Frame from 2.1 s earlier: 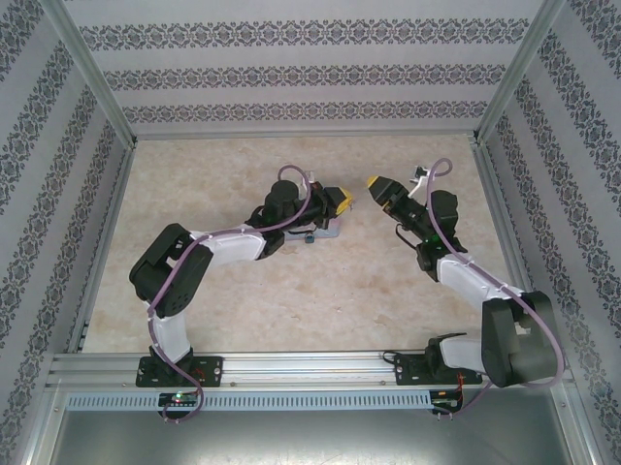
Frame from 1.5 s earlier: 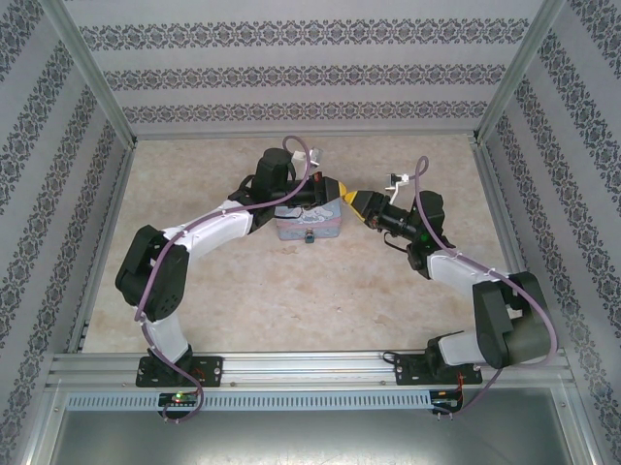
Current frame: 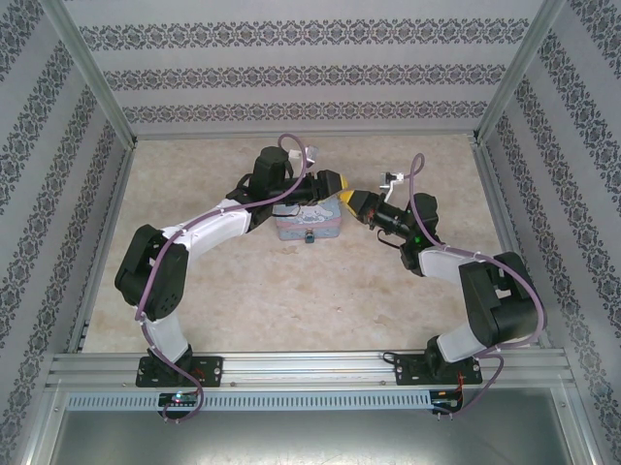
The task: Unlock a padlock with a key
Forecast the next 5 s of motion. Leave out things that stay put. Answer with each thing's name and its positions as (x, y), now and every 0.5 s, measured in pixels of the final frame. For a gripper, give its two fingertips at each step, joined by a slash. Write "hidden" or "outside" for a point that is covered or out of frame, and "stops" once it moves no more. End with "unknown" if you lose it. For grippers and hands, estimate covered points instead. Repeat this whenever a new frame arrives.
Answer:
small metal key on a ring: (342, 196) (339, 200) (337, 203) (337, 202) (337, 201) (337, 201) (334, 189) (331, 176) (333, 177) stops
robot's left gripper: (338, 190)/(347, 185) (326, 205)/(337, 190) (327, 203)/(336, 187) (338, 200)/(343, 191) (341, 199)/(341, 198) (338, 195)/(338, 195) (335, 183)/(335, 183) (331, 165)/(331, 165) (331, 168)/(331, 168) stops
robot's right gripper: (341, 195)/(341, 195) (345, 193)/(346, 193) (342, 205)/(342, 205) (338, 205)/(339, 205) (339, 204)/(339, 203) (358, 189)/(369, 189) (356, 184)/(361, 197) (341, 181)/(339, 199) (336, 174)/(333, 188) (334, 176)/(332, 180) (335, 177)/(334, 179)

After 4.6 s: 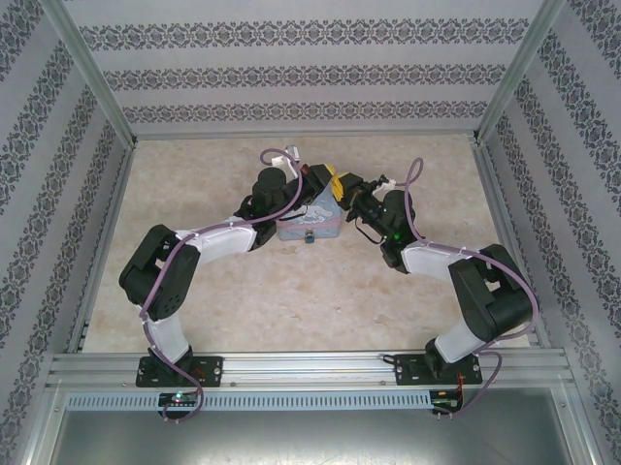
small metal key on a ring: (335, 178) (336, 179) (336, 183) (337, 189) (338, 193) (336, 196) (334, 193) (334, 187) stops
robot's left gripper: (334, 170)/(335, 170) (332, 175)/(337, 168) (327, 185)/(332, 176) (334, 191)/(337, 184) (336, 187)/(338, 185) (338, 186)/(338, 186) (329, 175)/(329, 175) (336, 178)/(336, 177) (335, 171)/(336, 171) stops
robot's right gripper: (334, 176)/(333, 179) (335, 180)/(335, 182) (339, 186)/(339, 187) (338, 188)/(338, 189) (338, 189)/(337, 190) (346, 188)/(344, 200) (367, 192)/(368, 202) (347, 182)/(349, 186) (336, 182)/(338, 186) (342, 177)/(343, 181) (336, 179)/(337, 183)

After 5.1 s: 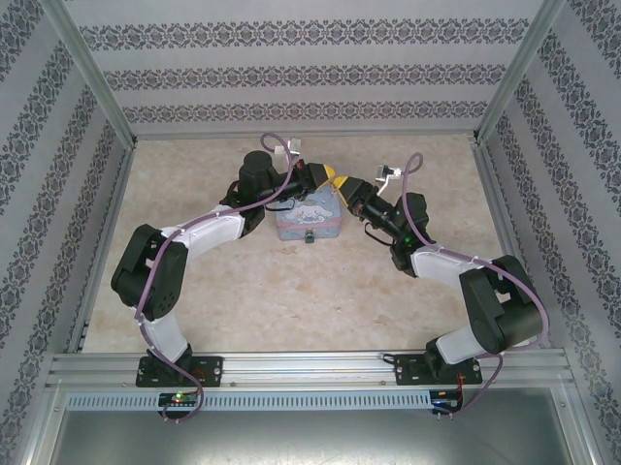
small metal key on a ring: (333, 184) (332, 182) (331, 182) (331, 182) (332, 186) (335, 190) (335, 197) (330, 204) (326, 202) stops
robot's left gripper: (334, 173)/(334, 173) (334, 172)/(334, 172) (333, 171)/(333, 171) (333, 172)/(333, 172) (332, 176)/(332, 176) (321, 187)/(330, 177) (286, 211)/(309, 199) (284, 254)/(309, 251) (297, 251)/(320, 252) (302, 235)/(324, 239) (308, 229)/(327, 233)
robot's right gripper: (335, 179)/(336, 183) (334, 179)/(335, 182) (331, 182)/(332, 184) (333, 183)/(333, 183) (334, 186)/(334, 186) (339, 188)/(339, 188) (338, 197)/(338, 197) (331, 201)/(331, 202) stops

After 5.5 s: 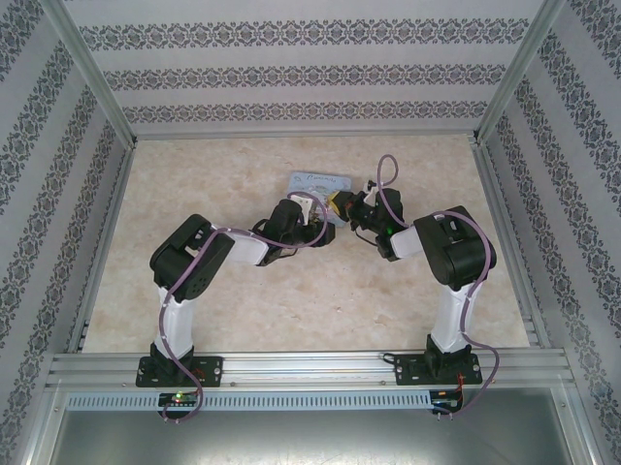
small metal key on a ring: (326, 201) (330, 198) (330, 198) (330, 198) (330, 198) (330, 198) (335, 200) (337, 226) (332, 246) (334, 244) (341, 235)
robot's left gripper: (318, 226)/(335, 229) (324, 222)/(339, 221) (325, 224)/(336, 221) (325, 224)/(336, 221) (324, 224)/(332, 220) (325, 223)/(330, 221) (327, 222)/(328, 222) (324, 227)/(325, 226) (321, 230)/(322, 229) (322, 228)/(323, 227) (328, 227)/(329, 226)
robot's right gripper: (330, 196)/(330, 197) (333, 194)/(333, 195) (333, 194)/(333, 194) (333, 194)/(333, 194) (333, 194)/(333, 194) (333, 193)/(333, 193) (338, 195)/(338, 196) (343, 230)/(343, 231) (332, 249)/(332, 250) (333, 247)/(334, 247) (347, 230)/(347, 230)

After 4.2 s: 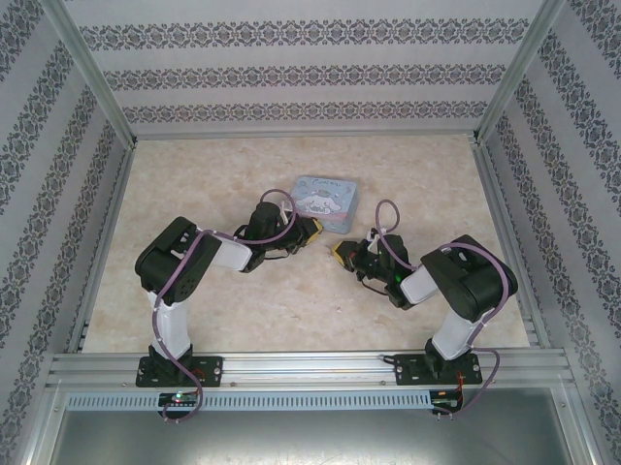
small metal key on a ring: (330, 249) (337, 240) (344, 232) (345, 229) (341, 229) (341, 227) (340, 224) (340, 222) (341, 213) stops
small teal padlock: (319, 228) (325, 224) (331, 220) (334, 218) (335, 219) (336, 219) (336, 218) (336, 216) (337, 207) (338, 203) (338, 209)
robot's left gripper: (321, 229)/(322, 228) (325, 226)/(326, 225) (331, 223)/(332, 222) (335, 222)/(336, 220) (336, 222)/(337, 221) (336, 222)/(337, 221) (336, 222)/(337, 221) (336, 221)/(337, 220) (338, 211)/(339, 209) (339, 207)/(340, 206) (337, 205)/(337, 203)
robot's right gripper: (333, 248)/(333, 248) (335, 240)/(336, 240) (350, 228)/(350, 229) (346, 233)/(346, 233) (344, 231)/(344, 232) (345, 228)/(345, 228) (344, 227)/(344, 227) (344, 225)/(344, 225) (344, 215)/(344, 215) (343, 206)/(343, 206) (339, 202)/(339, 203)

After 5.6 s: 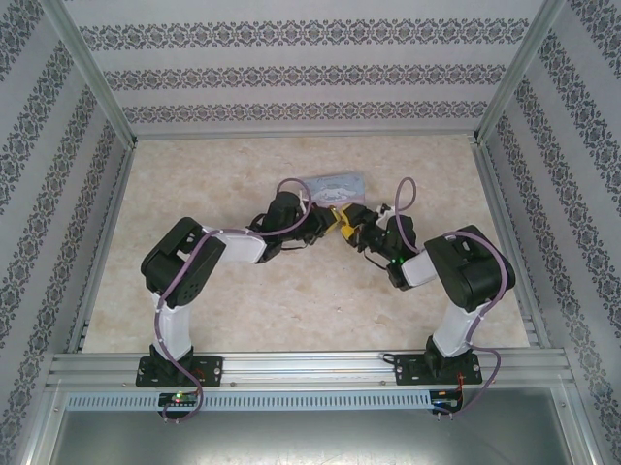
small metal key on a ring: (341, 218) (342, 231) (342, 233) (342, 234) stops
light blue cartoon tin box: (334, 199) (334, 203) (335, 204) (336, 204) (338, 205) (338, 205) (338, 205) (339, 204) (341, 205) stops
small teal padlock: (338, 216) (338, 226) (338, 227) stops
robot's left gripper: (339, 220)/(340, 219) (337, 228)/(338, 227) stops
robot's right gripper: (340, 208)/(339, 219) (350, 237)/(352, 252) (350, 224)/(357, 231) (344, 241)/(353, 240) (342, 245)/(350, 243) (338, 241)/(344, 238) (338, 236)/(339, 236) (338, 236)/(339, 236) (341, 224)/(349, 223) (340, 234)/(350, 229) (339, 241)/(347, 237)

